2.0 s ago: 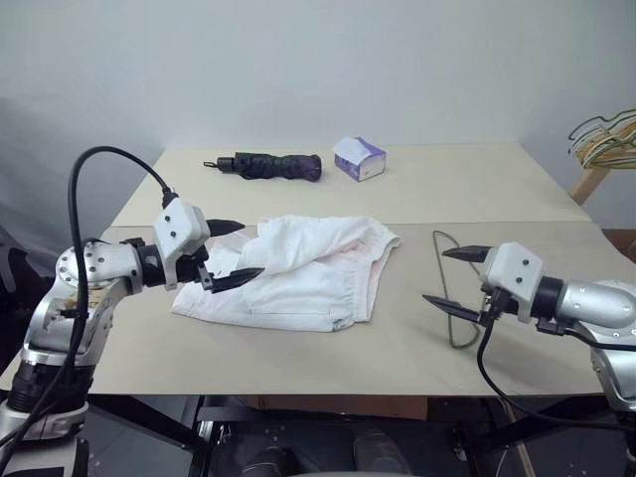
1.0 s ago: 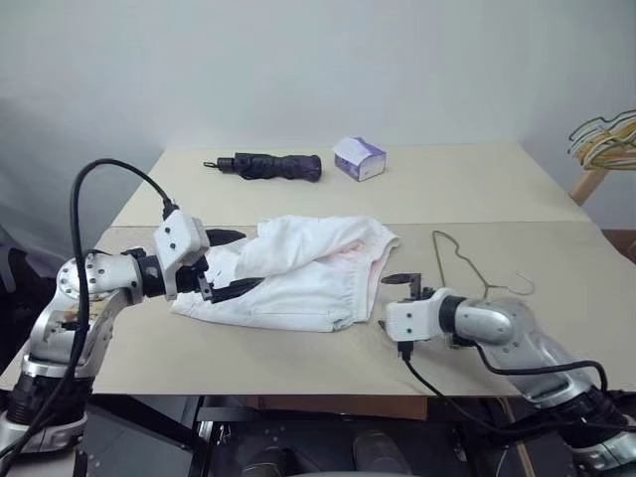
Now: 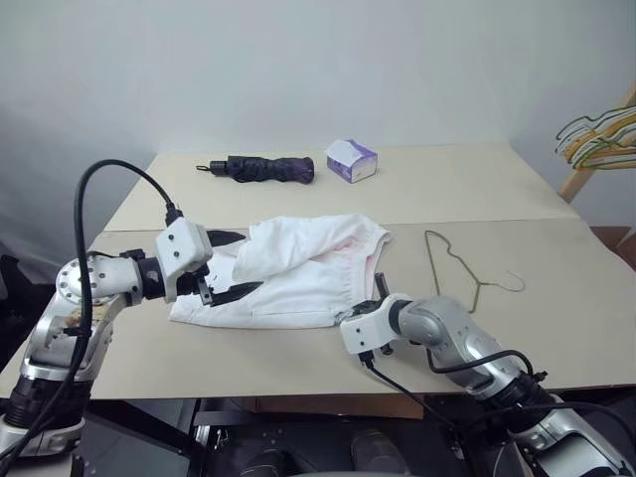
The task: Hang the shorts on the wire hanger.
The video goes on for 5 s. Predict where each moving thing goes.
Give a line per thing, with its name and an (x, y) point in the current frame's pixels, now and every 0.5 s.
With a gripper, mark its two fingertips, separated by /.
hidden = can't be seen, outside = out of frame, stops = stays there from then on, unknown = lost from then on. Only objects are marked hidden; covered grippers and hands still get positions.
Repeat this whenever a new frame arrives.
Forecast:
white shorts: (286, 273) (294, 274) (301, 273) (302, 277) (316, 278) (308, 60) (300, 175) (297, 242) (293, 272) (290, 302) (291, 318)
green wire hanger: (460, 286) (461, 286) (460, 285) (449, 280) (452, 279) (437, 273) (426, 270) (427, 272) (434, 275) (441, 277) (448, 279)
left gripper: (246, 237)/(264, 282) (215, 293)/(214, 327) (225, 302)/(224, 314) (214, 298)/(214, 304) (229, 265)/(229, 271) outside (223, 245)/(223, 250) (212, 296)/(210, 305) (209, 335)/(203, 355) (207, 374)/(196, 404) (219, 337)/(208, 382)
right gripper: (339, 316)/(341, 322) (356, 298)/(357, 304) (357, 293)/(358, 299) (378, 298)/(379, 304) (384, 245)/(385, 251) outside (381, 224)/(380, 230) (383, 257)/(383, 265) (393, 285)/(393, 299) (403, 313)/(403, 333) (420, 315)/(417, 344)

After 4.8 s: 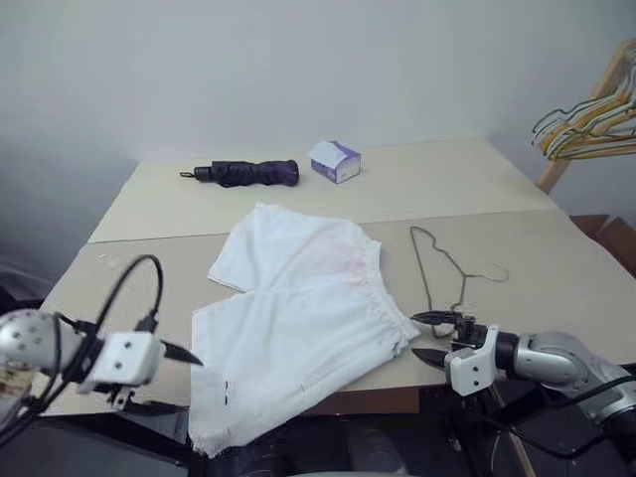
white shorts: (290, 318) (292, 318) (294, 318) (294, 318) (287, 321) (278, 325) (270, 328) (270, 328) (269, 329) (272, 327) (275, 325)
green wire hanger: (446, 279) (450, 279) (454, 279) (463, 265) (406, 221) (356, 198) (348, 207) (349, 210) (351, 223) (356, 232) (363, 234)
left gripper: (204, 365)/(186, 409) (243, 295)/(241, 341) (275, 240)/(286, 287) (278, 235)/(290, 284) (281, 215)/(291, 238) (287, 214)/(296, 224) (298, 244)/(302, 259) (299, 248)/(301, 255) (296, 249)/(297, 253) (295, 250)/(296, 254) (292, 243)/(295, 252)
right gripper: (409, 317)/(410, 350) (436, 311)/(427, 337) (458, 309)/(443, 325) (465, 310)/(460, 315) (441, 243)/(439, 249) (418, 198)/(417, 204) (411, 202)/(411, 208) (410, 200)/(409, 217) (421, 205)/(416, 243) (417, 220)/(411, 263) (413, 245)/(409, 269)

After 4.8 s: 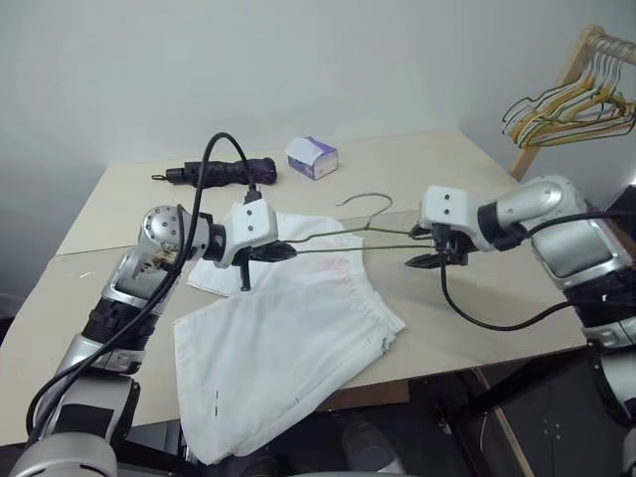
white shorts: (275, 325) (275, 325) (276, 324) (282, 321) (290, 318) (294, 318) (301, 315) (306, 309) (288, 316) (278, 324) (269, 332)
green wire hanger: (358, 234) (372, 235) (395, 244) (457, 279) (436, 279) (415, 268) (409, 261) (406, 244) (343, 247) (332, 254) (322, 257)
left gripper: (296, 250)/(297, 254) (286, 231)/(292, 249) (276, 217)/(286, 250) (265, 226)/(279, 271) (269, 228)/(282, 273) (268, 230)/(283, 275) (265, 233)/(280, 280) (261, 221)/(277, 268) (241, 174)/(260, 224) (264, 214)/(271, 255) (282, 252)/(280, 276)
right gripper: (408, 235)/(403, 264) (419, 260)/(416, 276) (432, 290)/(432, 295) (457, 341)/(458, 346) (441, 342)/(442, 346) (432, 330)/(433, 334) (428, 317)/(429, 322) (432, 294)/(432, 298) (405, 268)/(404, 273) (396, 273)/(395, 278) (388, 277)/(387, 283)

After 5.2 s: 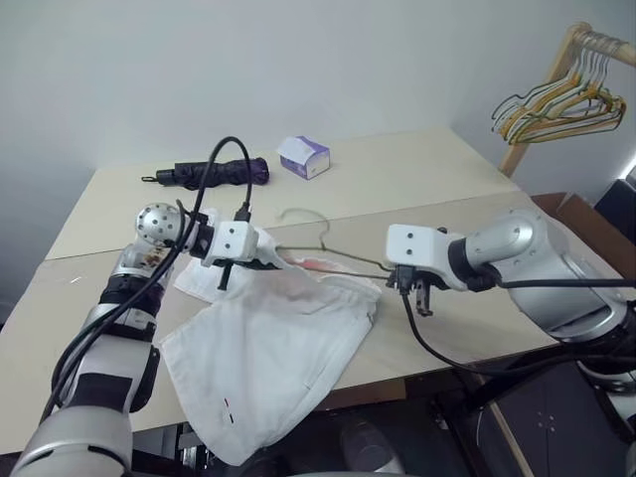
white shorts: (266, 333) (266, 333) (266, 335) (274, 333) (281, 331) (292, 325) (299, 324) (307, 318) (316, 311) (335, 303) (345, 304)
green wire hanger: (321, 255) (324, 242) (323, 224) (319, 228) (316, 233) (291, 252) (292, 264) (298, 257) (305, 246) (317, 228) (332, 226)
left gripper: (280, 262)/(280, 268) (283, 259)/(283, 264) (279, 254)/(280, 259) (276, 257)/(276, 262) (272, 259)/(272, 264) (253, 278)/(253, 282) (247, 279)/(247, 284) (252, 273)/(252, 278) (260, 268)/(260, 272) (270, 247)/(270, 251) (281, 242)/(281, 247)
right gripper: (388, 277)/(387, 283) (410, 247)/(401, 268) (429, 281)/(402, 304) (400, 283)/(387, 297) (372, 285)/(371, 289) (384, 274)/(383, 278) (387, 269)/(386, 273) (384, 270)/(376, 285) (380, 273)/(362, 300) (411, 223)/(397, 264) (395, 228)/(387, 258)

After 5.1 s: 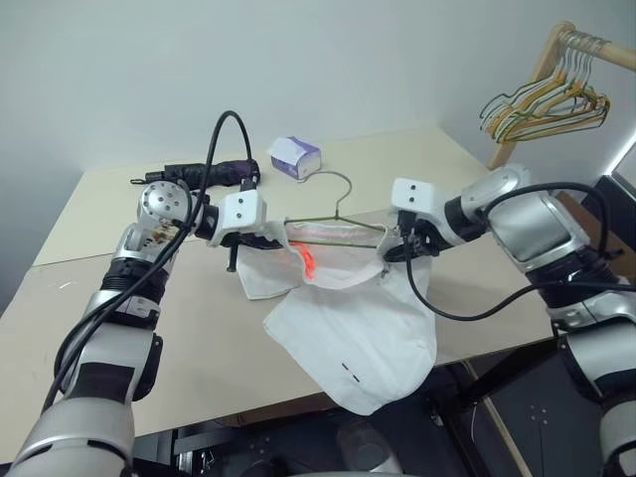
white shorts: (346, 305) (348, 303) (360, 305) (427, 286) (518, 267) (574, 267) (588, 285) (594, 295) (597, 304) (598, 306) (601, 309)
green wire hanger: (335, 227) (334, 225) (388, 224) (504, 224) hidden hidden hidden hidden hidden hidden hidden
left gripper: (283, 242)/(283, 247) (282, 244)/(282, 249) (266, 144)/(284, 176) (285, 98)/(309, 134) (301, 96)/(327, 127) (304, 101)/(332, 132) (308, 104)/(335, 139) (311, 106)/(337, 143) (309, 106)/(337, 142) (310, 102)/(338, 142) (288, 171)/(312, 214)
right gripper: (390, 233)/(383, 258) (385, 250)/(383, 257) (412, 277)/(412, 284) (490, 275)/(490, 283) (576, 242)/(576, 250) (622, 226)/(622, 232) outside outside outside outside (562, 130)/(506, 151)

